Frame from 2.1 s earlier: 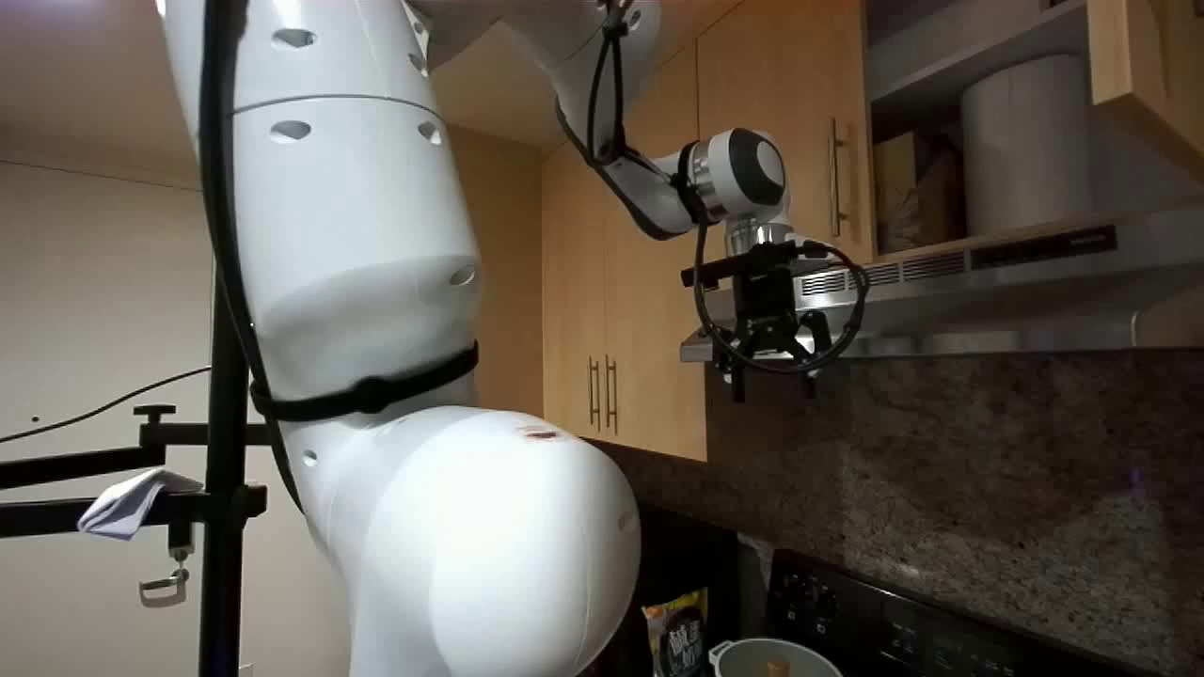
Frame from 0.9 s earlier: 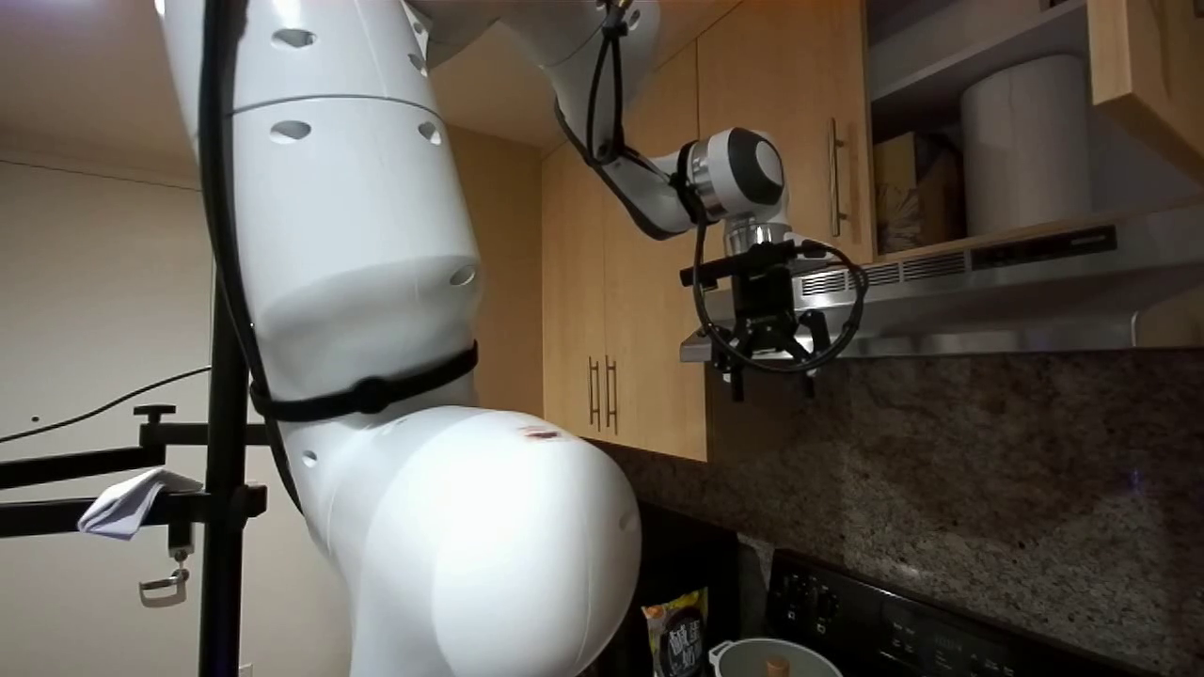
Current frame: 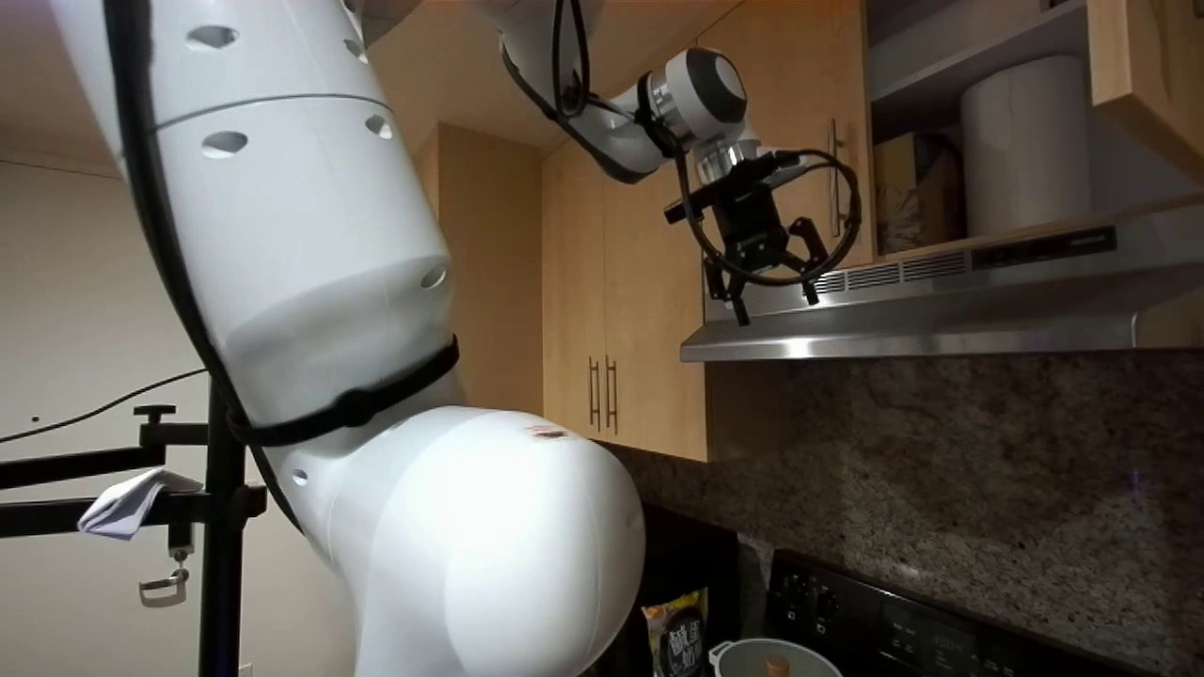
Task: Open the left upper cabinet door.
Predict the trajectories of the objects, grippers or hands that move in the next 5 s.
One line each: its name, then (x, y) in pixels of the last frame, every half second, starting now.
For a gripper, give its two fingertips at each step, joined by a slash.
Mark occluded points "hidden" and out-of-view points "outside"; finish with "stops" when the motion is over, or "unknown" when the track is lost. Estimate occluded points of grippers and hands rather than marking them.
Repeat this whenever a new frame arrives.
gripper: (813, 307)/(750, 327) (793, 237)/(736, 263) (775, 195)/(724, 221) (774, 193)/(723, 219) (771, 176)/(720, 199) (798, 168)/(747, 189) (822, 172)/(770, 191) (840, 161)/(788, 181) (840, 176)/(787, 193) stops

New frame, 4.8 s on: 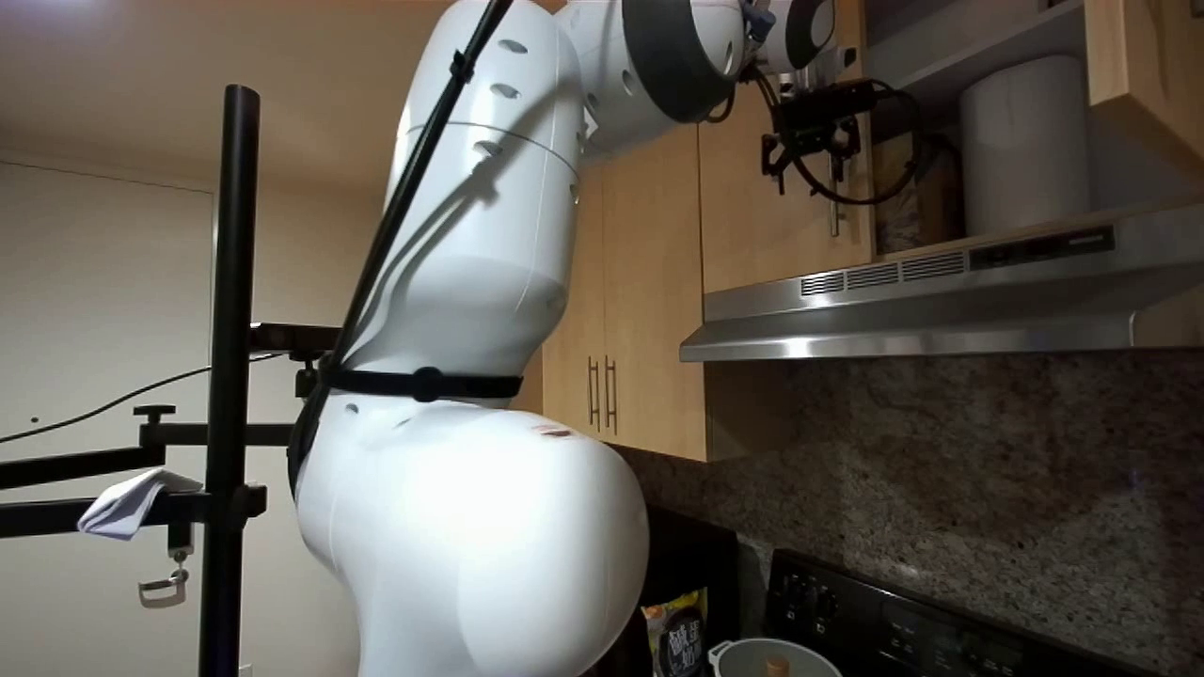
light wooden cabinet door with metal handle: (781, 135) (781, 135) (779, 134) (776, 132) (768, 131) (759, 129) (751, 128) (739, 127) (727, 126) (712, 126) (699, 126)
gripper: (837, 182)/(784, 193) (834, 185)/(782, 190) (826, 183)/(775, 186) (821, 181)/(770, 185) (810, 166)/(759, 177) (795, 152)/(744, 170) (767, 151)/(715, 168) (744, 149)/(693, 167) (724, 148)/(675, 168) (703, 150)/(656, 170) (677, 153)/(634, 173)

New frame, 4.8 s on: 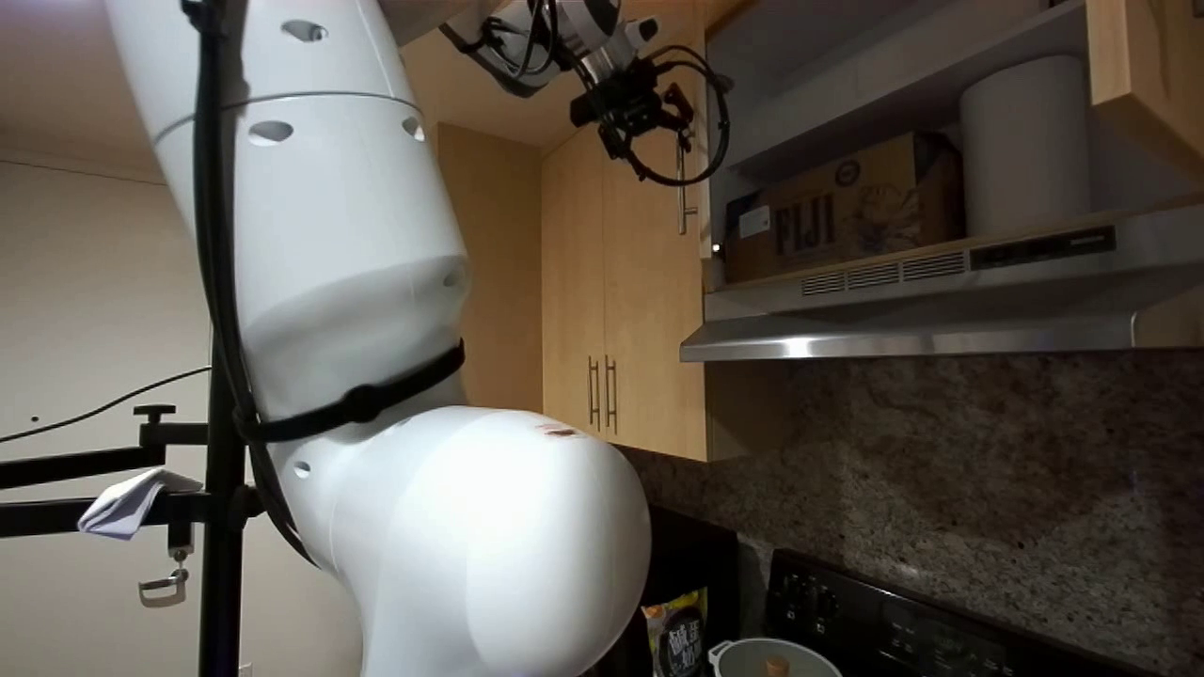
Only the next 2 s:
light wooden cabinet door with metal handle: (702, 126) (694, 127) (687, 128) (681, 130) (675, 132)
gripper: (687, 151)/(643, 172) (667, 154)/(626, 176) (658, 156)/(618, 179) (654, 156)/(615, 181) (641, 155)/(605, 181)

